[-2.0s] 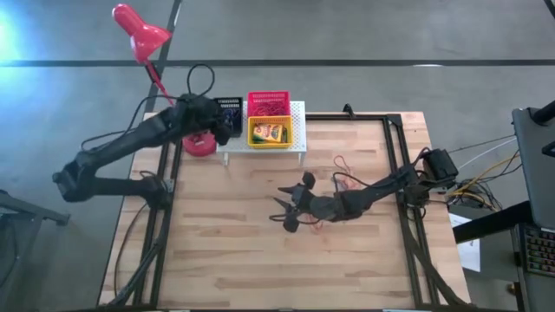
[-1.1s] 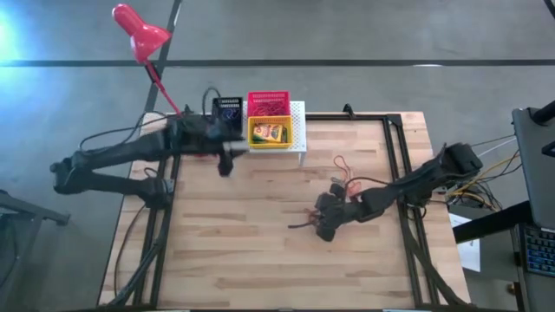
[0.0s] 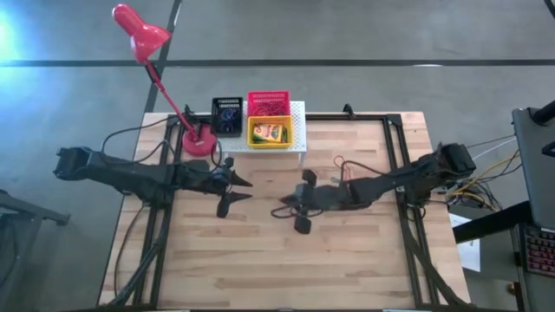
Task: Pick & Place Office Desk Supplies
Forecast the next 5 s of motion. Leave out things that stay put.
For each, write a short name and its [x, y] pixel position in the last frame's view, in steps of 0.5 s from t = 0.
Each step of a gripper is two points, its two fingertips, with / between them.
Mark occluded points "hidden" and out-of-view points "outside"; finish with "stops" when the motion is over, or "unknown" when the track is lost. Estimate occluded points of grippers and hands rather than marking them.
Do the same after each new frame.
pink rubber band: [281, 200] [265, 131] [265, 103] [267, 106] stops
orange rubber band: [297, 224] [297, 224] [297, 224] [297, 224] [297, 224] [297, 224] [297, 224] [297, 224] [284, 208] [273, 166] [269, 115]
robot's right gripper: [282, 201]/[282, 201] [266, 132]/[266, 132] [269, 91]/[269, 91] [266, 101]/[269, 96] [292, 148]/[294, 141] [298, 225]/[298, 221] [294, 222]/[297, 214] [299, 224]/[299, 223] [283, 205]/[283, 205] [280, 182]/[280, 182] [268, 118]/[268, 118]

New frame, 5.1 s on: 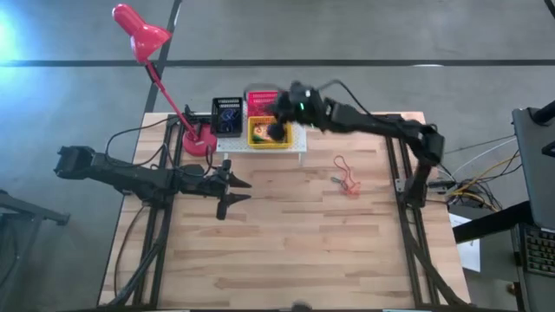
orange rubber band: [349, 185] [349, 185] [349, 185] [349, 185] hidden hidden hidden hidden hidden [295, 203] hidden
orange rubber band: [350, 186] [350, 186] [350, 186] [350, 186] hidden hidden hidden hidden hidden [296, 205] [296, 210]
robot's right gripper: [267, 109]/[267, 109] [265, 89]/[266, 88] [281, 101]/[285, 95] [325, 172]/[327, 168] [344, 190]/[349, 185] [346, 189]/[349, 186] [339, 193]/[339, 193] [298, 174]/[298, 174] [293, 203]/[293, 203] [301, 216]/[302, 213] [303, 217]/[304, 210]

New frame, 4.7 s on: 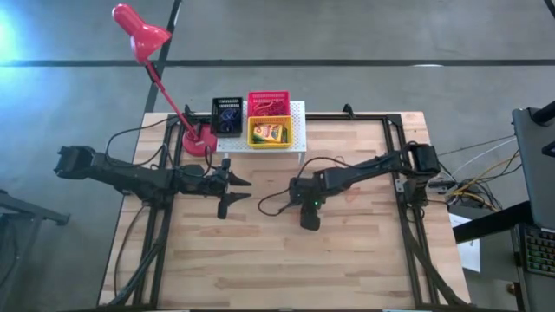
orange rubber band: [294, 207] hidden [289, 192] [272, 115] [265, 105] stops
orange rubber band: [296, 209] [297, 211] [297, 211] [297, 211] [297, 211] [297, 211] [297, 211] hidden hidden hidden [273, 193]
robot's right gripper: [302, 217]/[302, 211] [306, 214]/[306, 210] [300, 212]/[300, 212] [265, 111]/[265, 111] [271, 100]/[272, 99] [283, 104]/[287, 97] [295, 176]/[297, 170] [293, 204]/[299, 196] [289, 209]/[296, 200] [296, 208]/[298, 205] [278, 192]/[278, 192]

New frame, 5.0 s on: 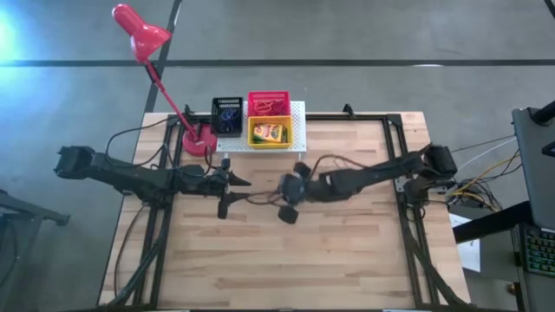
orange rubber band: [273, 193] [276, 153] [279, 112] [281, 104] stops
robot's right gripper: [278, 192]/[278, 192] [268, 116]/[268, 116] [276, 99]/[276, 98] [287, 112]/[291, 106] [310, 160]/[313, 155] [304, 113]/[306, 111] [284, 96]/[284, 96] [290, 107]/[290, 107] [328, 176]/[329, 175] [343, 184]/[348, 181] [344, 186]/[345, 186]

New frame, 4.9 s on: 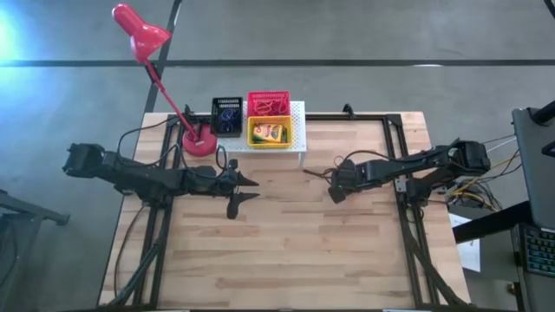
long red rubber band: [343, 171] [327, 180] [298, 208] [294, 220] hidden hidden [276, 196] [277, 196] [279, 198] [273, 199] [271, 167]
blue rubber band: hidden hidden [295, 217] [298, 231] [300, 235] [294, 231] stops
robot's left gripper: [259, 186]/[259, 195] [259, 187]/[259, 197] [260, 190]/[260, 200] [260, 194]/[259, 205] [260, 194]/[259, 204] [260, 194]/[259, 204] [265, 189]/[265, 201] [276, 187]/[276, 203] [279, 199]/[279, 202] [276, 201]/[276, 201] [276, 146]/[276, 146]
robot's right gripper: [345, 185]/[347, 184] [330, 181]/[330, 181] [303, 209]/[303, 209] [290, 234]/[291, 229] [277, 218]/[281, 211] [280, 215]/[280, 215] [276, 199]/[276, 199] [272, 193]/[272, 193] [272, 194]/[273, 194] [281, 190]/[282, 183] [304, 182]/[308, 176]

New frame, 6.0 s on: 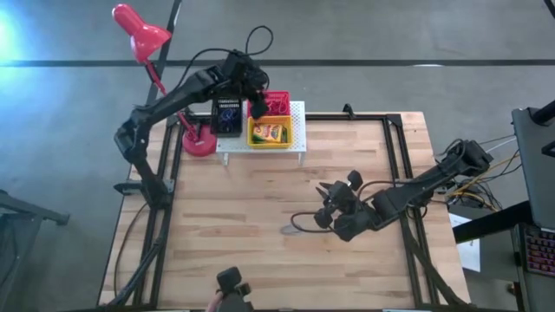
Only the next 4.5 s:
orange rubber band: hidden hidden hidden hidden [318, 199] [302, 196] [297, 195] [296, 195] [284, 183] [270, 169]
robot's left gripper: [263, 90]/[266, 97] [269, 116]/[271, 125] [280, 178]/[279, 187] [269, 187]/[268, 196] [267, 187]/[267, 195] [278, 188]/[277, 198] [289, 188]/[288, 205] [296, 188]/[296, 201] [295, 194]/[295, 197] [282, 196]/[282, 196]
robot's right gripper: [317, 187]/[320, 184] [335, 194]/[341, 191] [345, 194]/[351, 190] [344, 200]/[347, 198] [322, 203]/[322, 203] [301, 198]/[301, 197] [298, 196]/[298, 196] [298, 196]/[298, 196] [298, 197]/[298, 197] [296, 202]/[298, 197]

